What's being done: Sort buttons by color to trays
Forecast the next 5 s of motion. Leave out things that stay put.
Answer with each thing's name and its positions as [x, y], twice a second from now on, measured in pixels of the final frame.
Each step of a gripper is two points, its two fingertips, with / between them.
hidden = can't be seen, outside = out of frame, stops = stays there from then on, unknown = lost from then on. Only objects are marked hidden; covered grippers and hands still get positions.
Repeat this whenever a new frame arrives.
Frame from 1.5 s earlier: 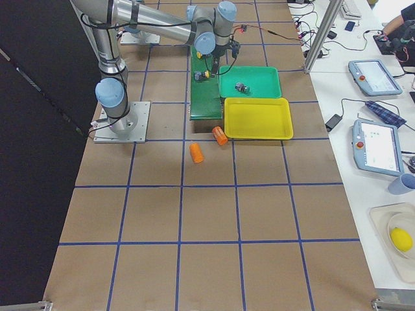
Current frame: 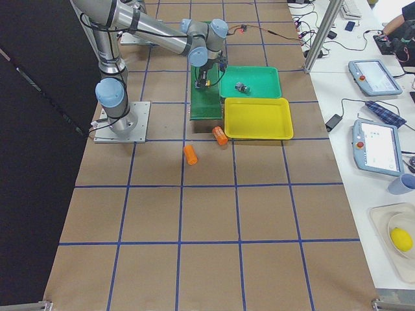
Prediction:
yellow push button: [202, 84] [223, 87] [239, 95] [246, 110] [246, 116] [246, 122] stops
yellow push button: hidden hidden [204, 64] hidden hidden [204, 72] [205, 74] [205, 76] [205, 78] [207, 80] [224, 82]
robot's right gripper: [200, 83]/[199, 87] [216, 82]/[216, 86] [242, 100]/[241, 104] [245, 109]/[244, 113] [245, 103]/[243, 113] [236, 83]/[233, 96] [219, 63]/[219, 75] [210, 69]/[211, 81] [206, 72]/[206, 84] [207, 78]/[207, 85] [220, 75]/[220, 81]

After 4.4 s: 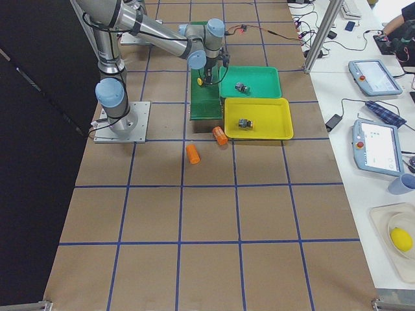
yellow push button: [205, 80] [221, 82] [241, 89] [262, 109] stops
green push button: hidden hidden [205, 66] [205, 69] [205, 71] [205, 73] [205, 76] [206, 78] [206, 80] [209, 80] [212, 78]
robot's right gripper: [206, 77]/[207, 85] [217, 75]/[217, 81] [244, 87]/[243, 94] [255, 92]/[255, 105] [231, 72]/[230, 85] [210, 63]/[211, 76] [204, 67]/[204, 80] [202, 69]/[201, 82] [202, 71]/[202, 83] [200, 78]/[200, 86] [208, 77]/[208, 82]

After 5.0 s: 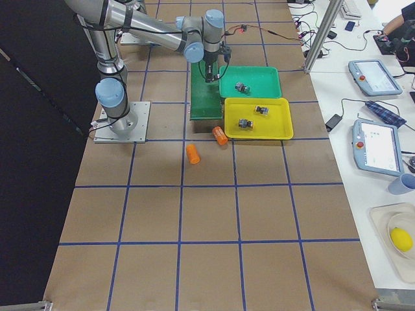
green push button: [212, 78] [222, 76] [232, 75] [238, 77] stops
robot's right gripper: [208, 77]/[208, 82] [225, 70]/[225, 75] [233, 66]/[234, 72] [233, 64]/[234, 74] [228, 61]/[228, 73] [213, 58]/[213, 71] [209, 56]/[208, 70] [205, 51]/[205, 65] [204, 51]/[203, 64] [202, 46]/[203, 59] [201, 47]/[202, 59]

